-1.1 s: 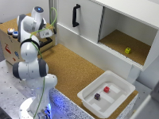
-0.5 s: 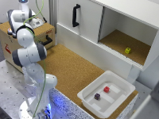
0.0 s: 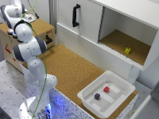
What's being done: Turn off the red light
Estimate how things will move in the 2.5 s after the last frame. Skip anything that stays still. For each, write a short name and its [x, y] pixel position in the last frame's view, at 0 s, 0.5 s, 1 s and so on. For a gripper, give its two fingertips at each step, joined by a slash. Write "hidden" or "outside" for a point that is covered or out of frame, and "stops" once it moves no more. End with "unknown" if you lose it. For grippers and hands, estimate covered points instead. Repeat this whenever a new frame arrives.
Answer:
gripper: [23, 25]/[15, 28] [13, 23]/[5, 27] [13, 22]/[5, 26] [13, 24]/[9, 26] [12, 25]/[11, 25] [10, 25]/[10, 25]

